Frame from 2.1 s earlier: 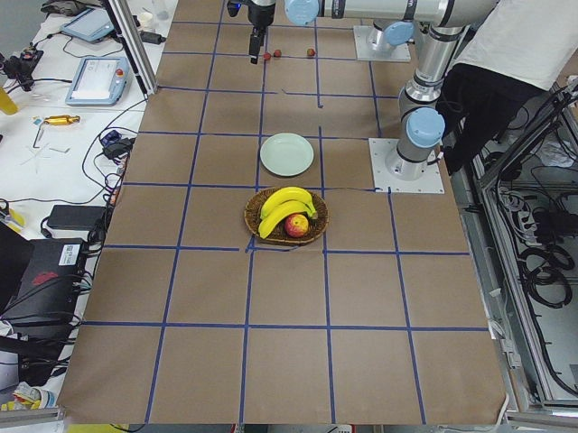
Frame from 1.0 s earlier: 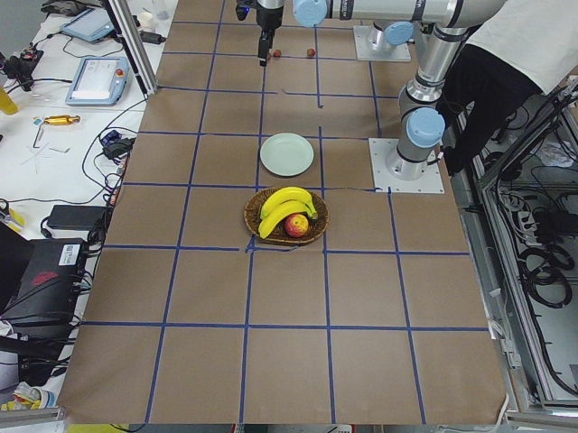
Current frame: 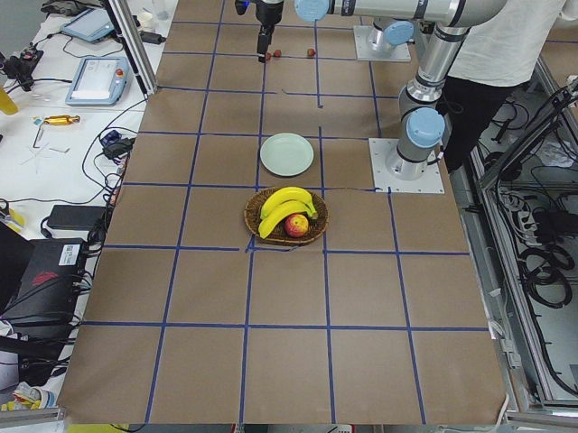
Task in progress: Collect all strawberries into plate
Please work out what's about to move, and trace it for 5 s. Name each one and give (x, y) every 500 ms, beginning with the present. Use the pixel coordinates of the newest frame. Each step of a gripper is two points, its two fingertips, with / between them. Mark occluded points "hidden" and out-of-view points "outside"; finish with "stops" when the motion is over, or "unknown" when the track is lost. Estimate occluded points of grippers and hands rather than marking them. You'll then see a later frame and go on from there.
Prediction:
red strawberry: (311, 52) (311, 52) (311, 52) (311, 52) (311, 52) (311, 52) (311, 52) (302, 48) (299, 68) (297, 92) (296, 101)
robot's right gripper: outside outside (272, 5)/outside (280, 31)/(280, 17) (300, 53)/(299, 39) (313, 59)/(310, 46) (316, 59)/(314, 49) (308, 54)/(307, 50) (297, 70)/(297, 67) (300, 102)/(301, 99) (300, 105)/(301, 96)

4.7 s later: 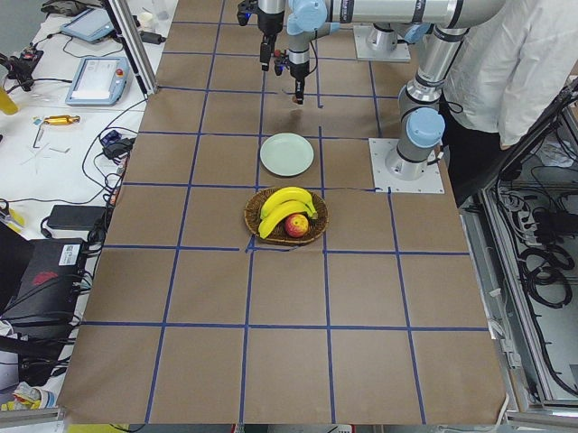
robot's right gripper: (301, 105)/(301, 101) (297, 101)/(297, 89) (277, 65)/(277, 52) (274, 62)/(272, 49) (275, 64)/(272, 52) (270, 62)/(269, 54) (266, 59)/(266, 55) (274, 79)/(275, 75) (286, 98)/(287, 94) (282, 96)/(283, 84) (279, 63)/(278, 50)

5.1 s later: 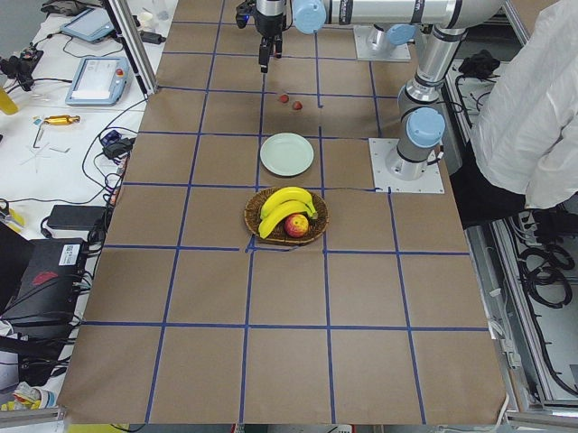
red strawberry: (277, 53) (277, 53) (277, 53) (277, 53) hidden hidden (279, 98) (278, 107) stops
robot's right gripper: (279, 59)/(279, 46) (285, 52)/(284, 40) (282, 57)/(280, 46) (281, 59)/(280, 51) (272, 54)/(272, 50) (268, 69)/(269, 65) (282, 103)/(284, 99) (284, 110)/(287, 104) (279, 93)/(281, 81) (274, 42)/(273, 30) outside

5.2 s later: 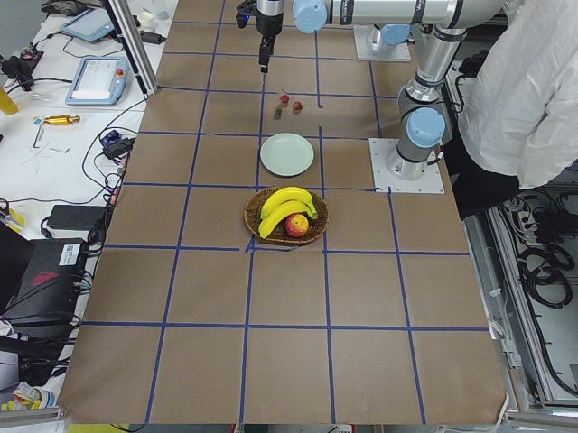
red strawberry: (278, 111) (278, 111) (278, 111) (278, 111) (278, 111) (278, 111) (278, 111) (276, 113) (273, 115) (280, 124) (289, 134)
robot's left gripper: (264, 73)/(269, 57) (264, 72)/(269, 55) (266, 74)/(270, 57) (267, 81)/(271, 63) (272, 104)/(273, 88) (278, 114)/(278, 101) (277, 116)/(278, 105) (277, 115)/(278, 109) (271, 116)/(272, 111) (285, 141)/(286, 135) (291, 147)/(294, 135)

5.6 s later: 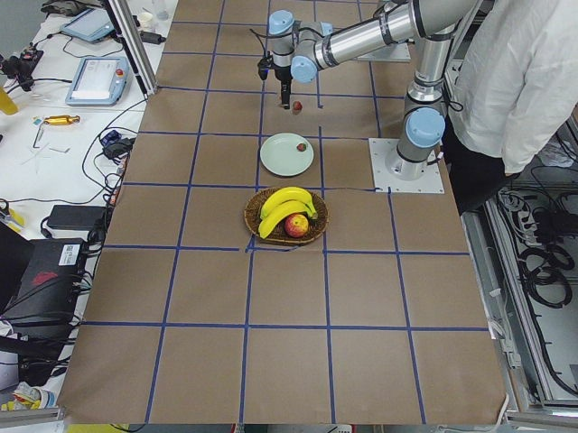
red strawberry: (297, 106) (297, 106) (297, 106) hidden hidden hidden (296, 163) (294, 165) (292, 168) stops
robot's left gripper: (288, 109)/(289, 95) (298, 108)/(299, 96) (298, 111)/(299, 101) (295, 108)/(296, 103) (279, 121)/(281, 116) (289, 147)/(291, 139) (283, 124)/(285, 108) (281, 103)/(280, 88) (285, 104)/(284, 92) (285, 104)/(284, 97) (275, 109)/(276, 104)

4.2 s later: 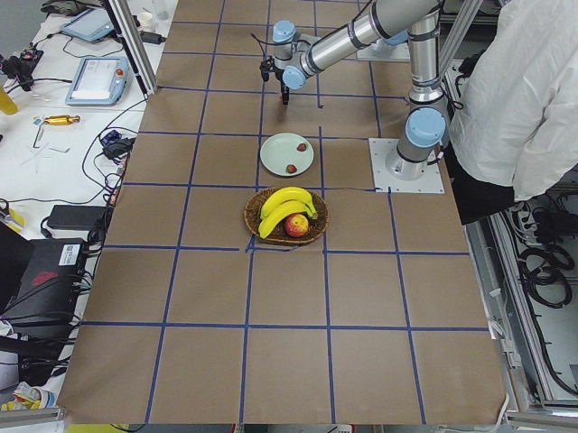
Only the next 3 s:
robot's left gripper: (285, 104)/(285, 95) (282, 103)/(282, 98) (270, 121)/(271, 115) (282, 148)/(284, 142) (271, 132)/(276, 116) (260, 86)/(264, 69) (255, 67)/(260, 51)

